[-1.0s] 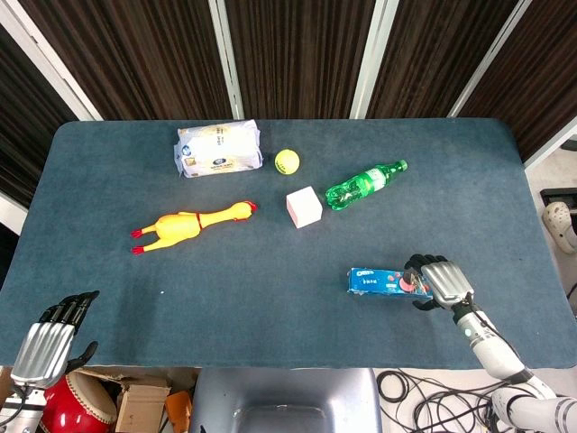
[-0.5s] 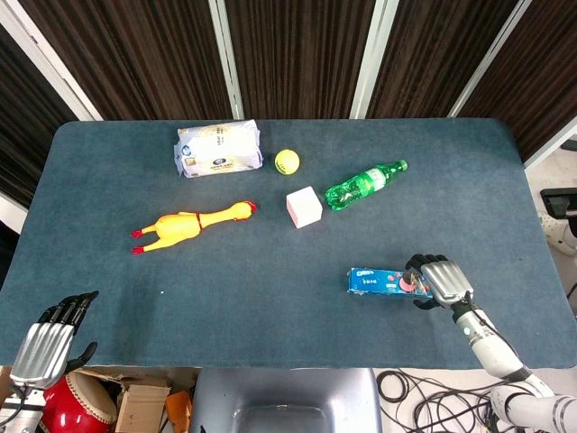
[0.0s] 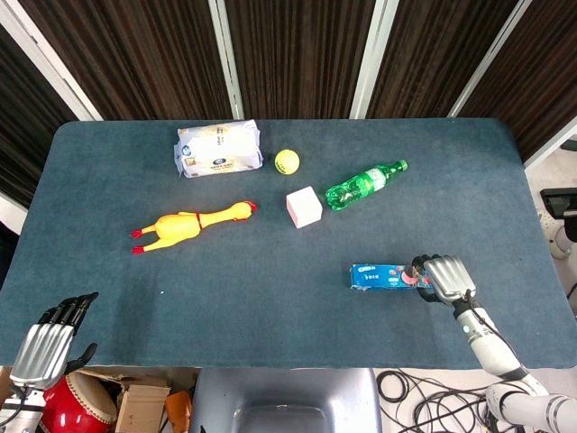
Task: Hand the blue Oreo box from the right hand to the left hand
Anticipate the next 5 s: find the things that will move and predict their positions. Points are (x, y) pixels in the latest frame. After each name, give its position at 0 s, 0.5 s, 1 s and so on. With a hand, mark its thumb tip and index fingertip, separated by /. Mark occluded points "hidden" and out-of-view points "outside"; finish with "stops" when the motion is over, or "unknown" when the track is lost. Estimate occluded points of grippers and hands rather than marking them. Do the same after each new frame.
blue Oreo box: (393, 277) (369, 276) (299, 284) (242, 295) (215, 304) (213, 306) (215, 305) (210, 299) (195, 291) (162, 281) (147, 286)
left robot hand: (95, 345)/(97, 293) (97, 345)/(100, 294) (139, 331)/(150, 279) (173, 329)/(190, 277) (193, 334)/(212, 282) (203, 329)/(213, 290) (204, 326)/(213, 292) (197, 322)/(203, 290) (179, 316)/(183, 283) (148, 306)/(150, 274) (134, 310)/(137, 278)
right robot hand: (418, 289)/(413, 271) (395, 288)/(388, 267) (331, 288)/(321, 268) (277, 296)/(265, 274) (246, 304)/(232, 281) (242, 306)/(227, 281) (244, 305)/(229, 281) (245, 301)/(222, 261) (292, 303)/(270, 250) (394, 309)/(380, 258) (427, 316)/(420, 266)

